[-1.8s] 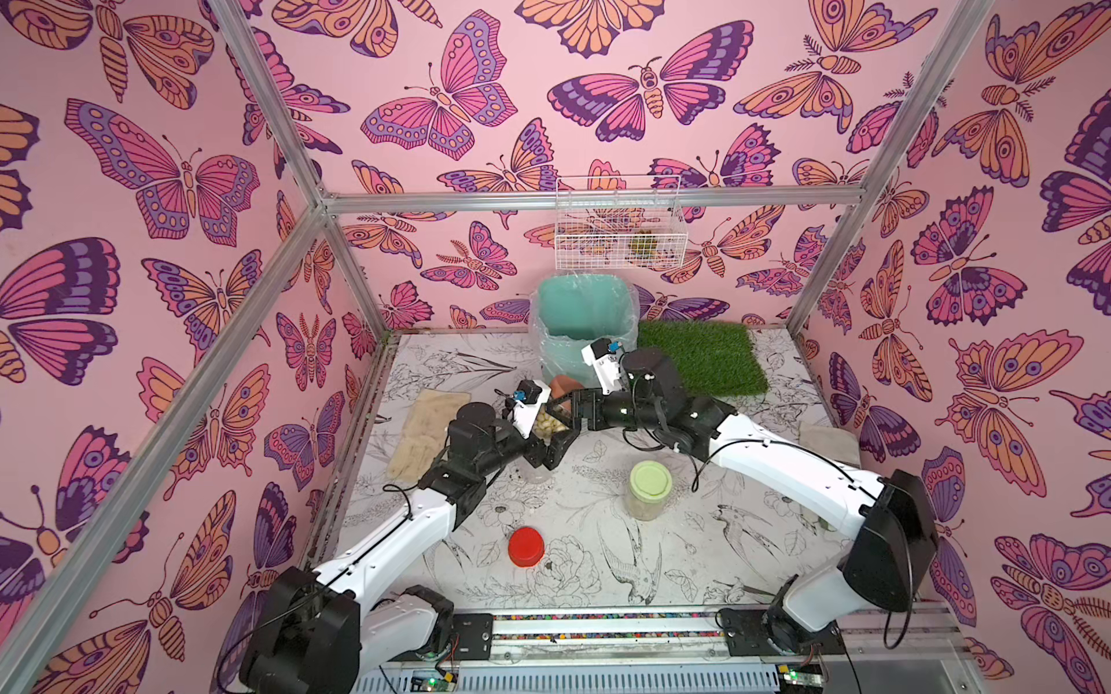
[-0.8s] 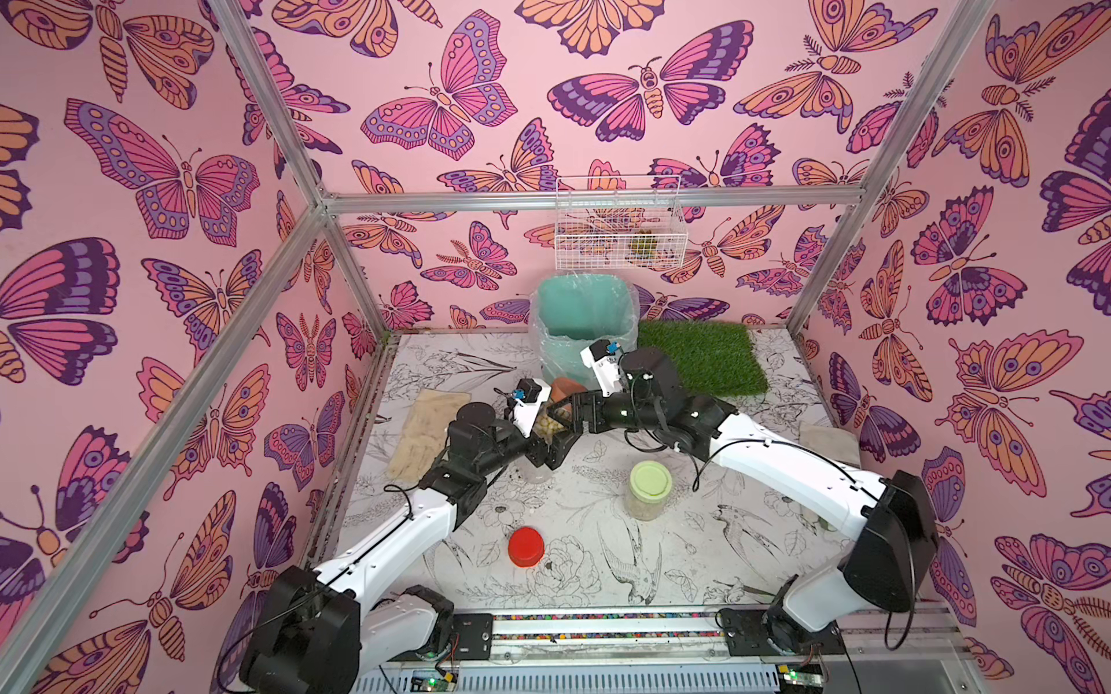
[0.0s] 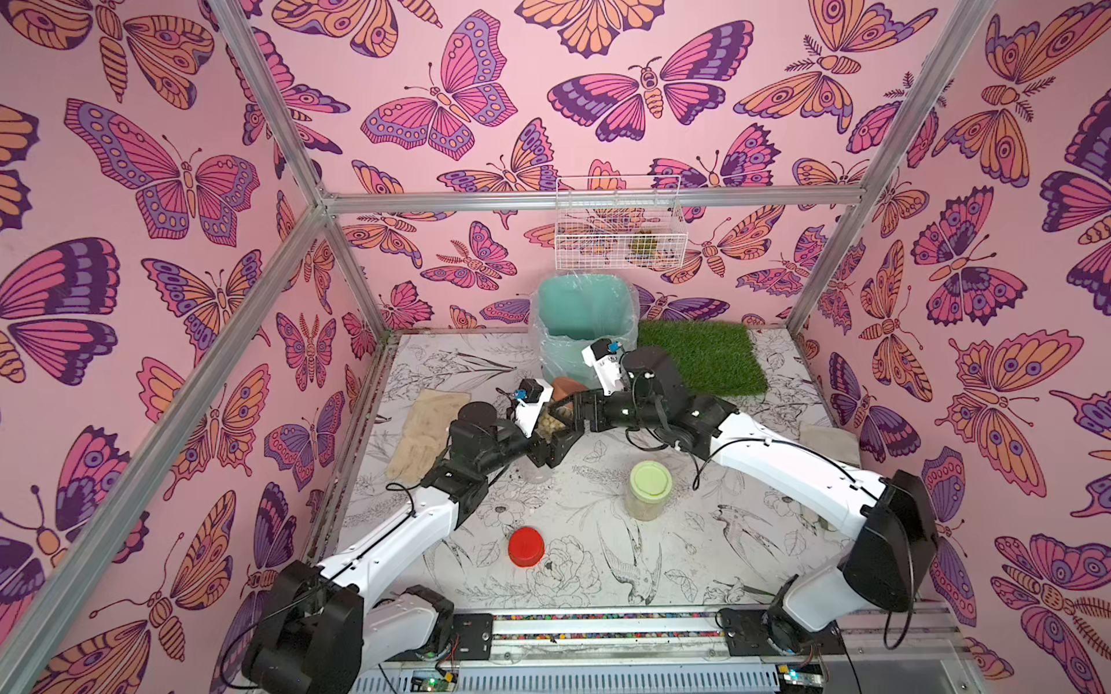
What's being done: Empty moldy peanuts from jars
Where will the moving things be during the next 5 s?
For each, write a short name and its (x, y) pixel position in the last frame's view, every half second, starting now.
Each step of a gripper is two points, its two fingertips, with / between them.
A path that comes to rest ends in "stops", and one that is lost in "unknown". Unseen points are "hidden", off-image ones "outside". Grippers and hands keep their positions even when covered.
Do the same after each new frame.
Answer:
clear jar of peanuts: (552, 416) (553, 419) (555, 421) (557, 424) (559, 428) (561, 431) stops
brown lid: (568, 392) (568, 397) (568, 402) (569, 407) (571, 411) (574, 414) (576, 416) stops
robot's left gripper: (553, 402)/(580, 427) (552, 401)/(580, 427) (544, 404)/(571, 429) (558, 413)/(578, 445) (561, 416)/(579, 450) stops
robot's right gripper: (549, 410)/(575, 404) (550, 409)/(575, 404) (585, 407)/(607, 396) (579, 425)/(601, 413) (566, 426)/(588, 414) (558, 422)/(581, 408) (560, 422)/(583, 408) (563, 426)/(583, 410) (577, 443)/(582, 411) (570, 426)/(587, 403) (571, 415)/(603, 412)

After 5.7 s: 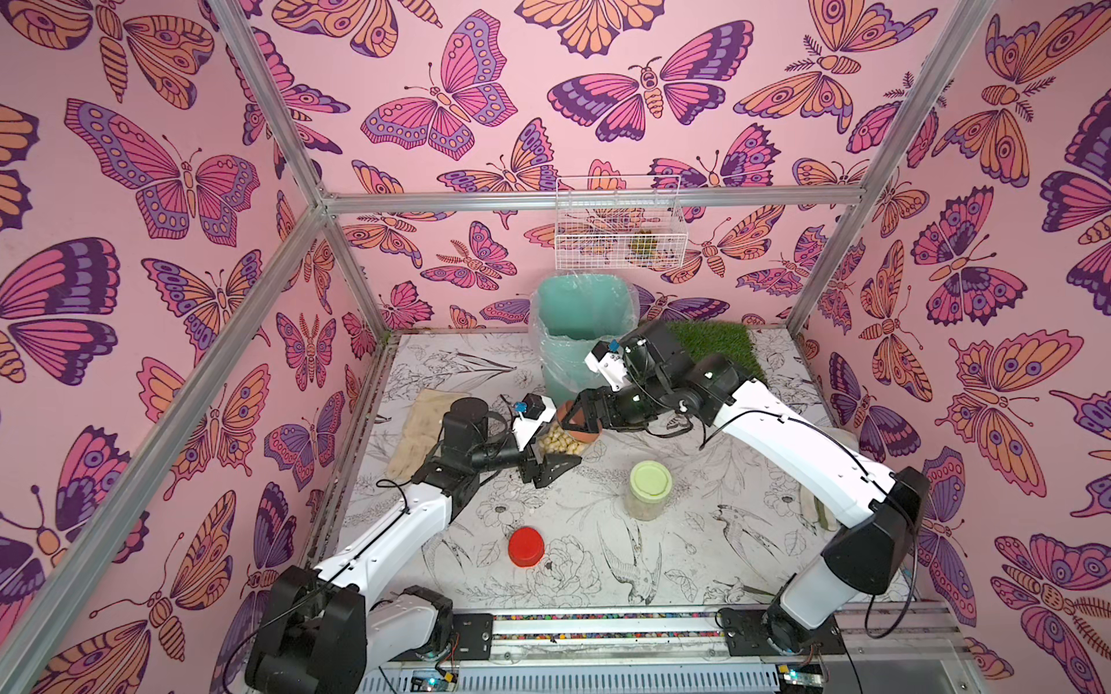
clear jar of peanuts: (564, 437) (564, 437) (564, 441) (564, 439) (562, 438) (562, 439) (564, 440) (565, 442) (559, 432) (540, 408) (503, 400)
brown lid: (580, 420) (580, 420) (581, 423) (579, 423) (578, 422) (580, 423) (581, 423) (582, 423) (590, 444) (606, 495) (590, 526)
robot's left gripper: (564, 424)/(580, 458) (565, 424)/(580, 458) (570, 428)/(582, 464) (565, 424)/(580, 459) (563, 421)/(579, 457) (563, 424)/(579, 459) (565, 425)/(580, 461) (568, 430)/(580, 467) (565, 427)/(579, 462) (531, 391)/(559, 422) (478, 388)/(517, 406)
robot's right gripper: (562, 424)/(594, 424) (572, 432)/(592, 417) (586, 450)/(593, 410) (586, 404)/(613, 394) (571, 414)/(606, 420) (559, 420)/(591, 424) (569, 431)/(590, 416) (584, 444)/(585, 411) (593, 442)/(594, 404) (607, 513)/(614, 466) (588, 545)/(598, 503)

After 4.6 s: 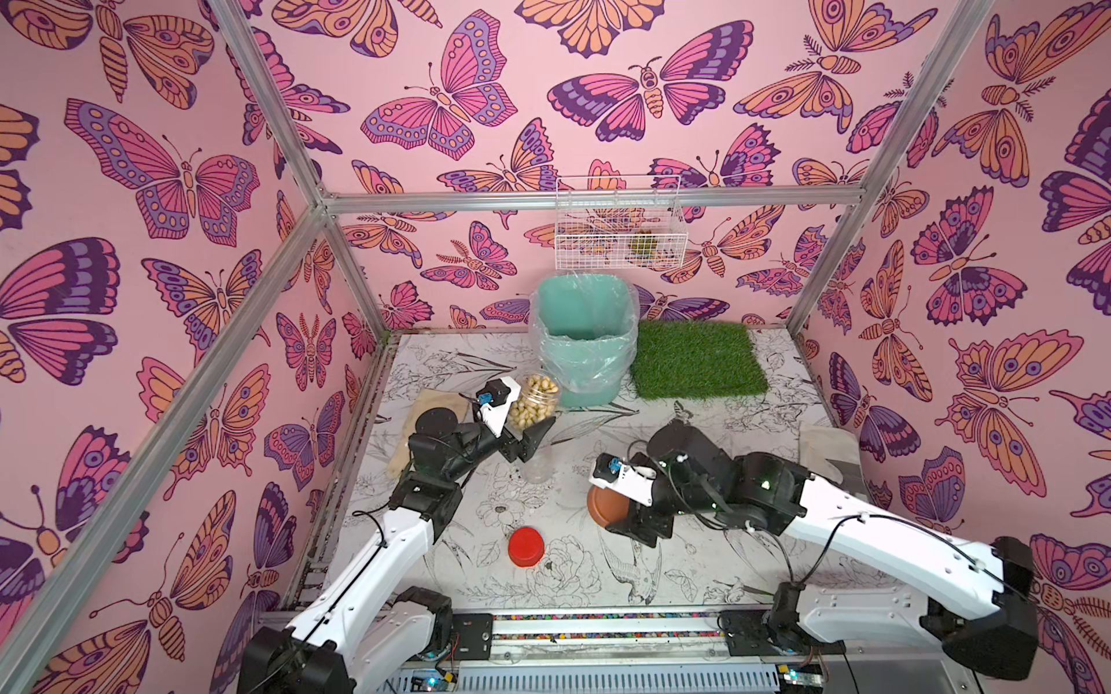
clear jar of peanuts: (536, 403) (495, 399) (488, 397) (493, 376) (505, 338) (536, 312) (562, 304) (587, 297) (588, 298) (585, 300) (576, 300)
brown lid: (609, 505) (585, 531) stops
robot's left gripper: (522, 388)/(552, 417) (473, 389)/(512, 406) (464, 387)/(503, 403) (474, 361)/(510, 385) (488, 325)/(521, 353) (520, 296)/(548, 327) (542, 280)/(560, 318) (580, 268)/(580, 309) (585, 274)/(570, 310) (585, 275)/(561, 305) (581, 279)/(556, 307)
robot's right gripper: (608, 526)/(616, 480) (585, 549)/(595, 508) (572, 552)/(584, 514) (571, 535)/(590, 488) (595, 458)/(629, 423) (609, 450)/(643, 423) (618, 446)/(652, 421) (626, 449)/(660, 425) (632, 451)/(665, 427) stops

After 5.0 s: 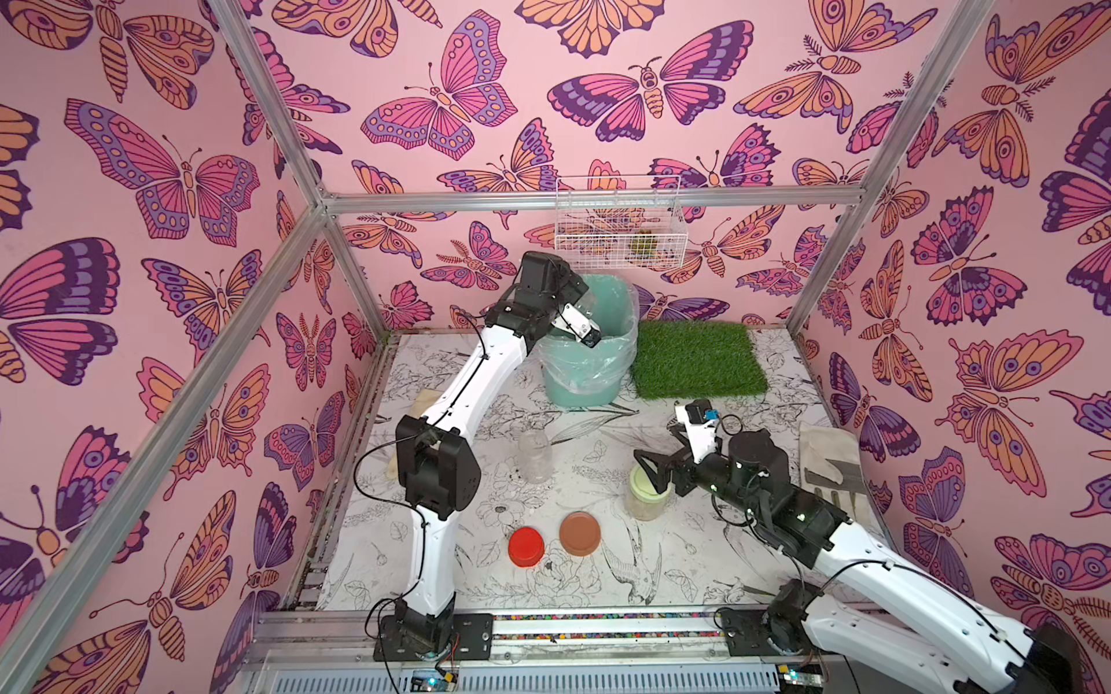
clear jar of peanuts: (576, 300) (575, 295) (572, 280) (557, 284) (550, 290) (562, 298) (573, 297) (576, 291) (563, 293) (547, 296) (530, 300)
robot's left gripper: (581, 279)/(556, 307) (583, 270)/(560, 299) (566, 249)/(578, 290) (535, 280)/(571, 301) (534, 280)/(560, 315) (559, 267)/(550, 308) (575, 265)/(553, 294) (579, 262)/(557, 291) (575, 267)/(556, 299) (557, 256)/(572, 297) (520, 297)/(555, 308)

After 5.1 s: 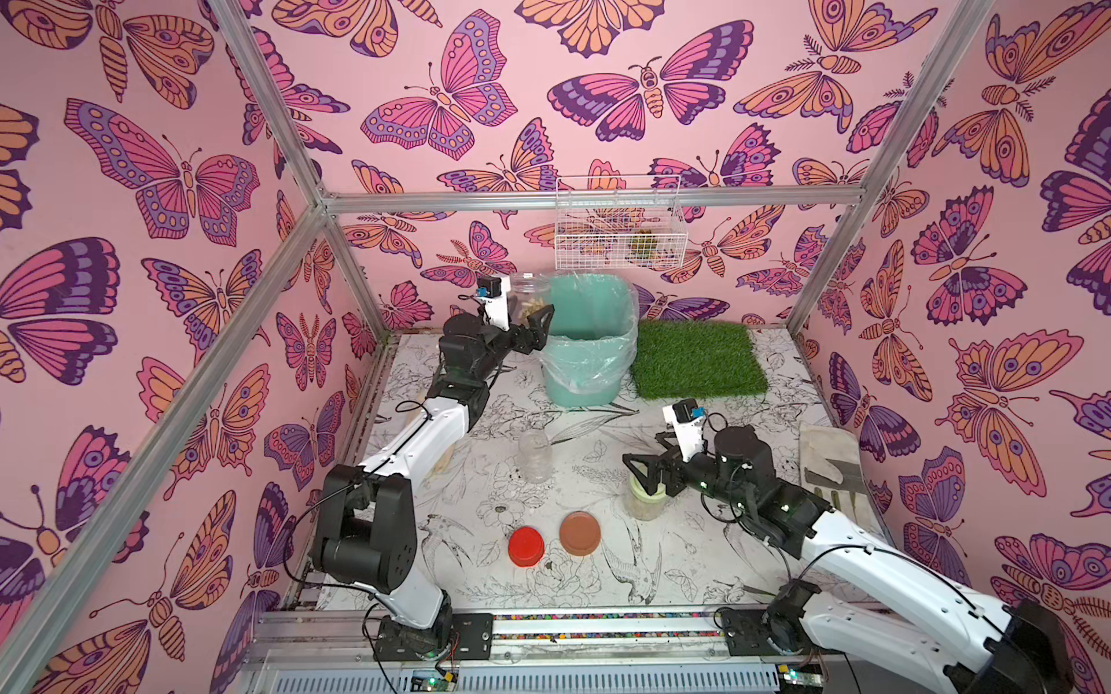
clear jar of peanuts: (528, 300) (535, 297) (548, 299) (563, 301) (579, 303) (581, 302) (557, 290) (537, 305) (545, 303) (567, 299) (575, 300)
robot's left gripper: (519, 298)/(553, 307) (524, 295)/(559, 312) (540, 261)/(560, 302) (581, 271)/(559, 303) (580, 271)/(556, 300) (578, 269)/(562, 304) (542, 270)/(574, 302) (513, 302)/(554, 312) (521, 286)/(555, 316) (555, 266)/(547, 306) (570, 260)/(546, 292)
robot's right gripper: (625, 457)/(655, 437) (622, 458)/(652, 438) (624, 457)/(653, 436) (627, 462)/(657, 441) (628, 463)/(658, 443) (627, 461)/(657, 441) (625, 458)/(655, 437) (622, 455)/(650, 436) (620, 450)/(650, 432) (622, 440)/(653, 421) (622, 432)/(653, 412)

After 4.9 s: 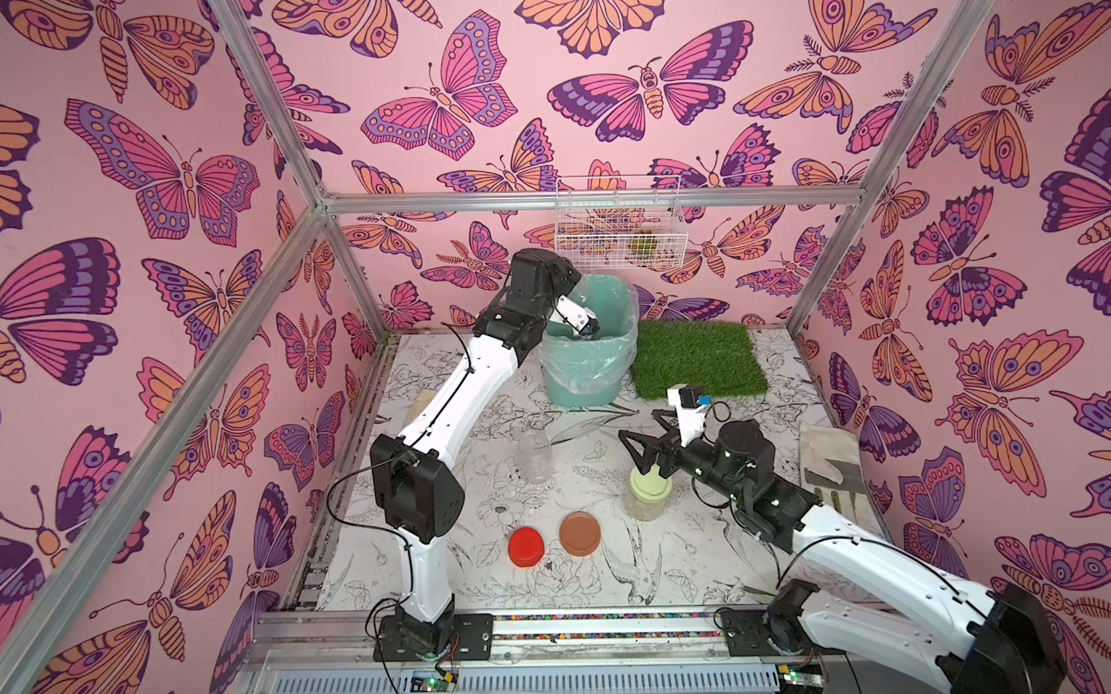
clear jar of peanuts: (575, 300) (578, 300) (578, 300) (517, 311) (521, 309) (560, 302) (572, 302) (577, 305) (567, 309) (544, 321) (540, 333)
robot's left gripper: (569, 263)/(545, 294) (575, 264)/(550, 295) (561, 278)/(572, 318) (497, 307)/(536, 320) (499, 300)/(537, 320) (552, 265)/(545, 305) (571, 269)/(548, 299) (577, 272)/(555, 301) (549, 275)/(569, 312) (518, 321)/(559, 336) (520, 309)/(558, 334)
robot's right gripper: (622, 432)/(653, 413) (623, 427)/(654, 408) (618, 420)/(650, 401) (617, 413)/(649, 394) (614, 413)/(646, 395) (614, 411)/(645, 393) (613, 413)/(644, 395) (614, 413)/(645, 396) (613, 414)/(644, 397) (610, 419)/(639, 402) (608, 421)/(637, 404)

